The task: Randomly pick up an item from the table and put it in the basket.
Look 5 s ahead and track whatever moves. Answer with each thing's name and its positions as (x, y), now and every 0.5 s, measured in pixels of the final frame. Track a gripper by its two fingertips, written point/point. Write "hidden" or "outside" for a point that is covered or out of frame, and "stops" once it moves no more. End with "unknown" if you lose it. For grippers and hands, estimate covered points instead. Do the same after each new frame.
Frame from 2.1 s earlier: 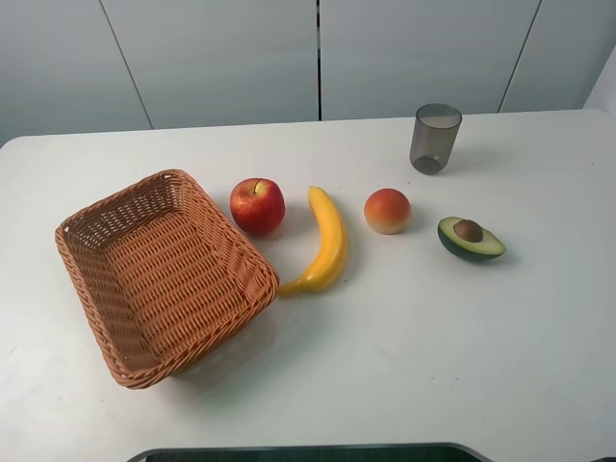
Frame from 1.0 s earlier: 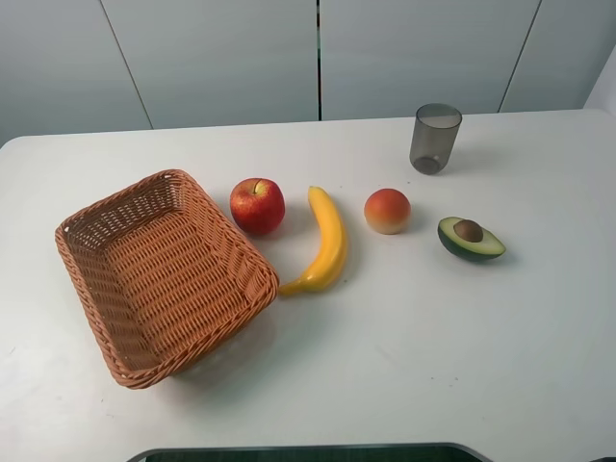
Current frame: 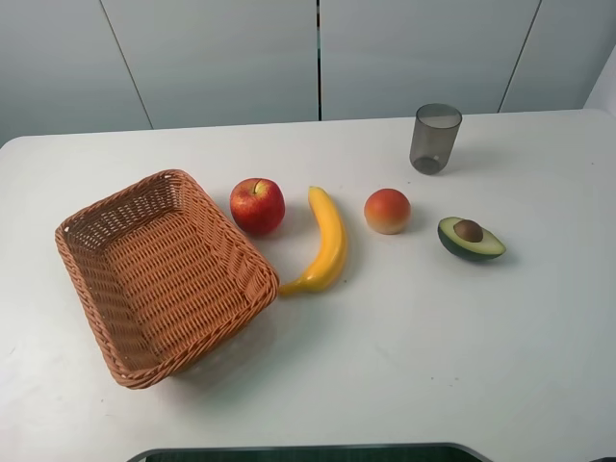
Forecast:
black robot gripper: outside outside outside outside (438, 242)/(475, 230) (439, 245)/(474, 234) (423, 234)/(454, 225) (378, 221)/(414, 206) (315, 217)/(367, 189) (294, 214)/(347, 184) (302, 226)/(352, 196)

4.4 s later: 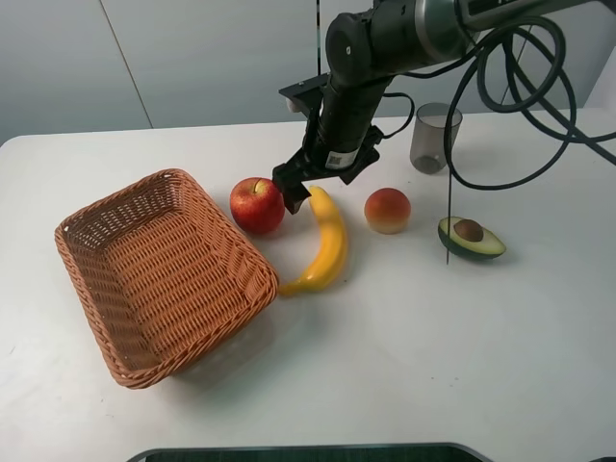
yellow banana: (326, 246) (326, 246) (328, 246) (349, 245) (351, 226) (337, 209) (299, 197) (211, 220) (188, 244) (199, 263) (201, 259)
black robot gripper: (293, 213)/(346, 183) (301, 225)/(351, 195) (309, 235)/(354, 206) (322, 228)/(342, 212) (320, 208)/(340, 192) (301, 189)/(323, 172) (254, 174)/(280, 153) (162, 186)/(189, 166) (142, 208)/(169, 189) (151, 234)/(182, 209) (152, 241)/(211, 194)

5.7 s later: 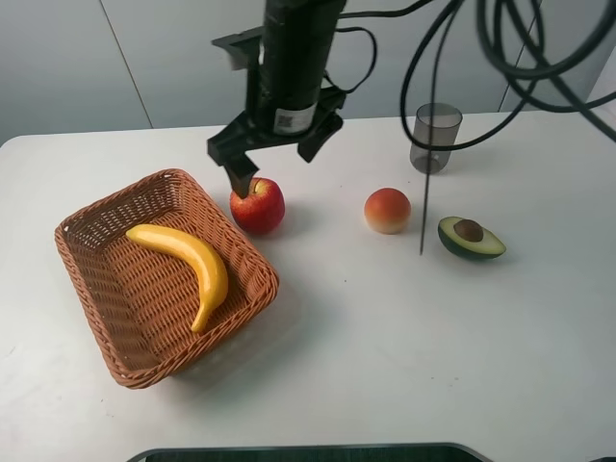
black robot gripper: (242, 196)/(307, 161) (405, 186)/(483, 172) outside outside outside outside outside outside outside outside outside

